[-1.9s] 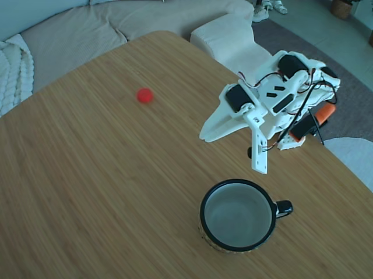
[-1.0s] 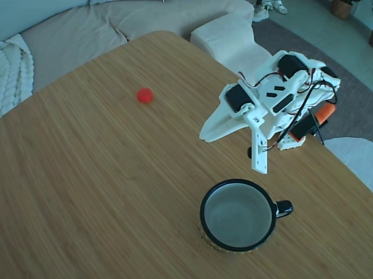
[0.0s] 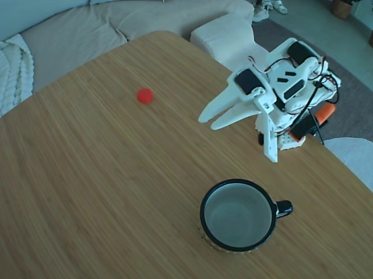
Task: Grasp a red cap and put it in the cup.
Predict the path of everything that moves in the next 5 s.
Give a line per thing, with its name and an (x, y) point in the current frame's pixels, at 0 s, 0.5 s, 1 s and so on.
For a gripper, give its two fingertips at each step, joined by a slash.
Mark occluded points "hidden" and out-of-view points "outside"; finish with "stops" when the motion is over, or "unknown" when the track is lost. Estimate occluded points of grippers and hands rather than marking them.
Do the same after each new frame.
gripper: (203, 123)/(210, 129) (208, 103)/(215, 114) (199, 99)/(210, 109) (174, 97)/(192, 104) (166, 77)/(184, 83) (163, 71)/(180, 75) (142, 75)/(159, 78) (133, 89)/(150, 90) (142, 93)/(160, 93) (145, 95)/(174, 93) (147, 104)/(175, 100)

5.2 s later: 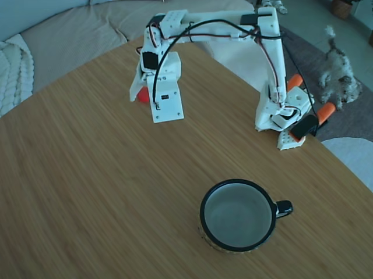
gripper: (150, 97)/(178, 95) (151, 94)/(179, 93) (149, 99)/(177, 95) (144, 101)/(172, 97) (149, 98)/(177, 95) (151, 94)/(178, 92) (147, 104)/(174, 99) (142, 105)/(170, 100) stops

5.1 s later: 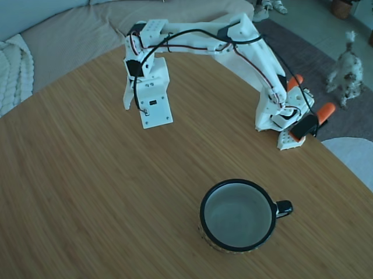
gripper: (145, 104)/(172, 100) (149, 99)/(176, 96) (149, 99)/(170, 97) (148, 99)/(162, 97) (144, 100)/(164, 98) (146, 97)/(167, 95) (149, 91)/(168, 91) (147, 93)/(163, 92) (145, 97)/(166, 96) (142, 102)/(150, 101) (145, 100)/(156, 99)

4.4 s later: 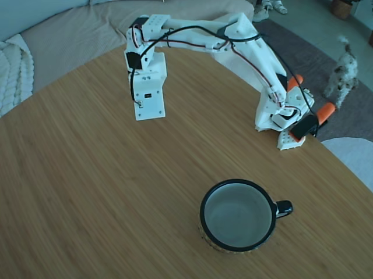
gripper: (143, 100)/(156, 99) (144, 101)/(152, 101) (146, 97)/(162, 96) (146, 96)/(163, 95) (147, 93)/(160, 93) (147, 93)/(158, 93) (147, 98)/(158, 97) (140, 99)/(153, 98) (132, 107)/(146, 105) (137, 127)/(152, 124) (149, 143)/(163, 138)

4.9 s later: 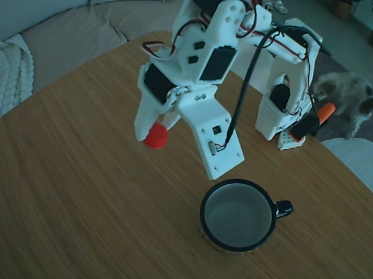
red cap: (155, 135) (172, 165) (190, 194) (207, 223) (207, 221) (224, 230) (230, 231) (226, 224) (217, 212) (222, 202) (242, 212)
gripper: (146, 139)/(161, 134) (147, 168)/(161, 161) (167, 203)/(179, 192) (202, 230)/(209, 215) (205, 230)/(212, 215) (213, 233)/(219, 218) (234, 243)/(238, 227) (216, 230)/(222, 215) (212, 214)/(220, 200) (216, 208)/(223, 194) (239, 218)/(244, 203)

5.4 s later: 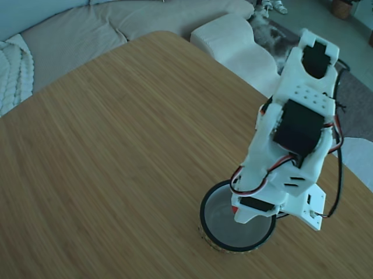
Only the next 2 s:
red cap: (242, 209) (234, 220) (230, 226) stops
gripper: (241, 215)/(246, 200) (241, 215)/(251, 184) (223, 209)/(237, 179) (158, 157)/(187, 143) (134, 80)/(145, 82)

